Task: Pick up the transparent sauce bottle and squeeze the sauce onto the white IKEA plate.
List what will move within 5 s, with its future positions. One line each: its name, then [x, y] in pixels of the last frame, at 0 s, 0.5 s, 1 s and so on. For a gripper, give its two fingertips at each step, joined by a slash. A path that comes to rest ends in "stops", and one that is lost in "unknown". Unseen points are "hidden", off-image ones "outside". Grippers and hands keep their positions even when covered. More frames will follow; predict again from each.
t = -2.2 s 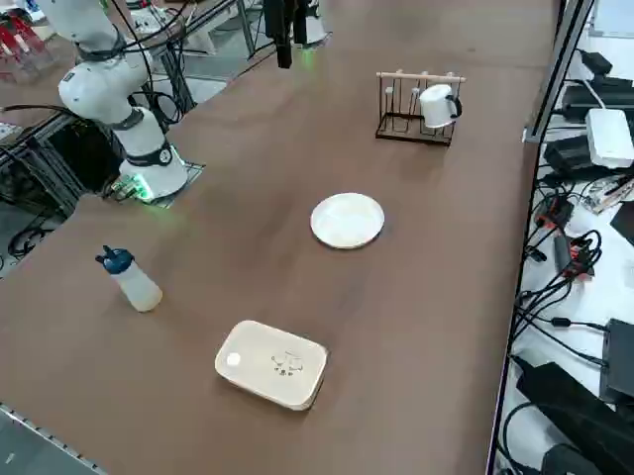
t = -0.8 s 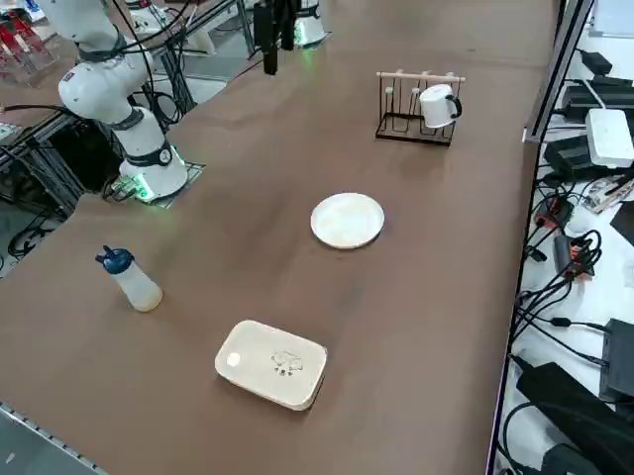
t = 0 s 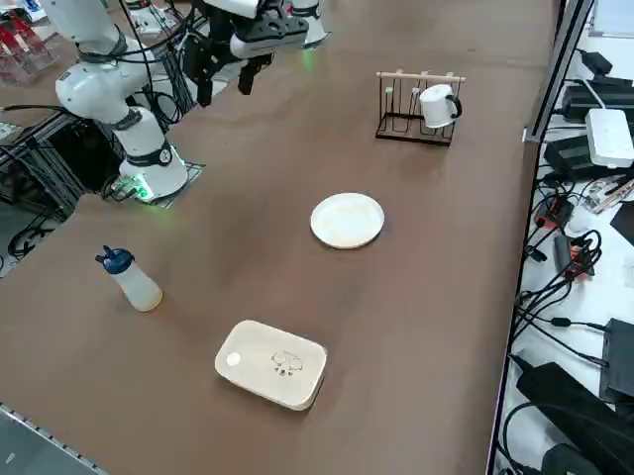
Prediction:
gripper: [203, 103]/[245, 92] [199, 116]/[245, 130] [213, 149]/[247, 177] [191, 184]/[212, 216] [165, 228]/[175, 257] [149, 245]/[155, 275] [135, 258]/[141, 289] [127, 260]/[131, 292] [111, 265]/[113, 296] [103, 273]/[104, 294] [105, 278]/[106, 290]

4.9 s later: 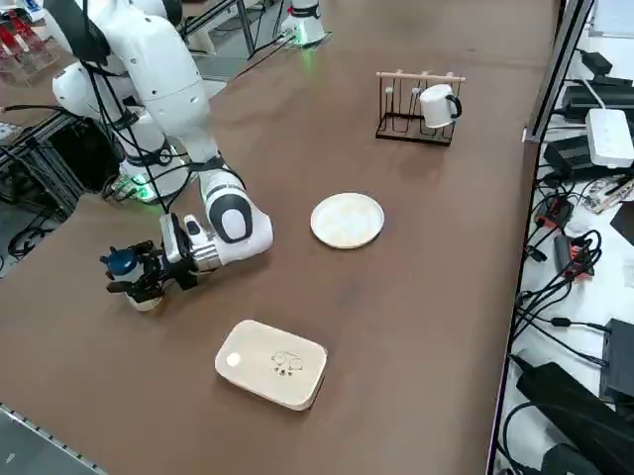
transparent sauce bottle with blue cap: [134, 281] [165, 266] [203, 247] [261, 211] [304, 186] [330, 170] [357, 154] [358, 157] [359, 159] [358, 162] [352, 163]
gripper: [103, 278]/[104, 291] [122, 274]/[124, 285] [169, 254]/[175, 264] [229, 230]/[239, 240] [287, 195]/[299, 203] [321, 167]/[333, 173] [338, 169]/[348, 172] [338, 161]/[349, 164] [342, 163]/[353, 165] [346, 169]/[357, 169] [339, 170]/[349, 170]

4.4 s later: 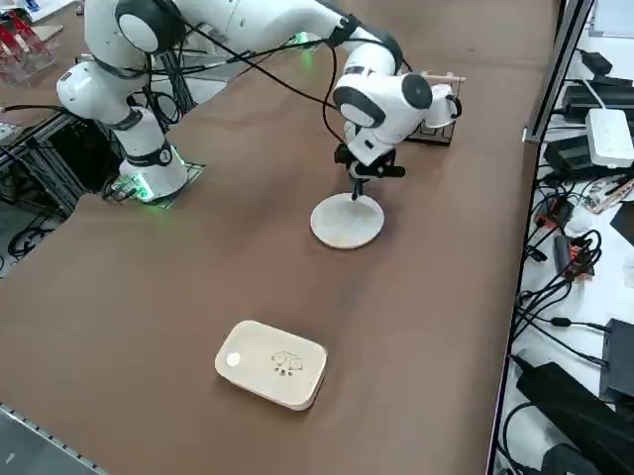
transparent sauce bottle with blue cap: [360, 161] [354, 163] [348, 164] [341, 172] [334, 182] [327, 192] [338, 192] [349, 191] [359, 187] [367, 173] [365, 169]
gripper: [346, 168]/[357, 169] [341, 171]/[352, 171] [333, 167]/[344, 168] [320, 170]/[331, 171] [314, 180]/[325, 181] [316, 184]/[327, 185] [324, 190]/[335, 191] [338, 191]/[349, 192] [356, 180]/[367, 181] [363, 166]/[374, 166] [356, 168]/[367, 170]

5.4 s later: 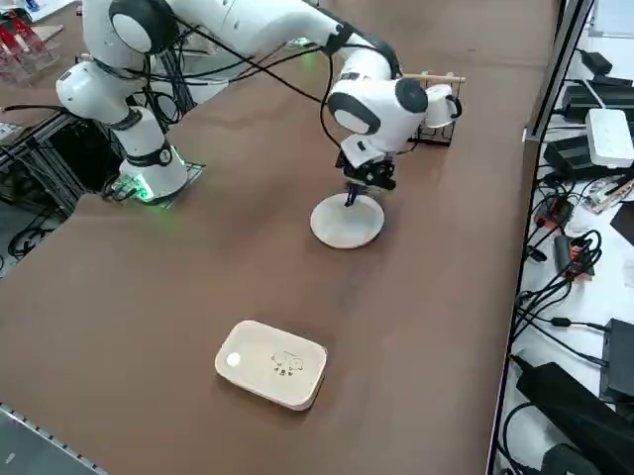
transparent sauce bottle with blue cap: [361, 169] [363, 166] [357, 167] [327, 181] [297, 195] [235, 227] [162, 265] [125, 283] [88, 300] [94, 298] [99, 297]
gripper: [349, 179]/[360, 183] [352, 192]/[363, 196] [344, 182]/[355, 187] [325, 172]/[338, 180] [273, 197]/[284, 208] [208, 236]/[214, 248] [130, 263]/[131, 276] [80, 282]/[80, 295] [57, 300]/[56, 312] [56, 297]/[56, 315] [70, 286]/[72, 321]

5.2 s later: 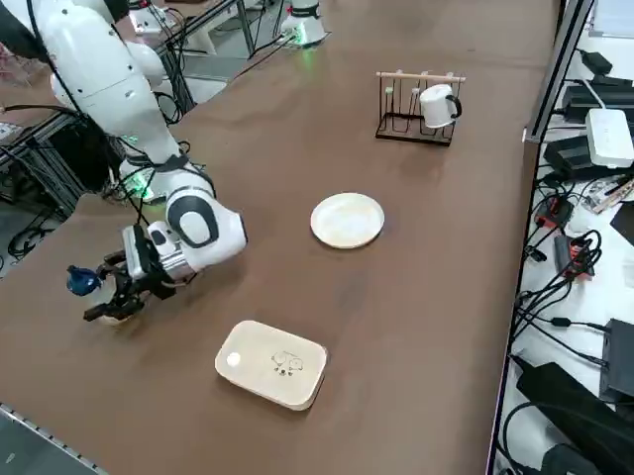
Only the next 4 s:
gripper: [82, 283]/[85, 318] [121, 257]/[125, 290] [183, 229]/[191, 262] [227, 203]/[246, 236] [260, 176]/[290, 204] [283, 144]/[322, 158] [293, 119]/[331, 120] [275, 91]/[312, 74] [307, 72]/[333, 49]

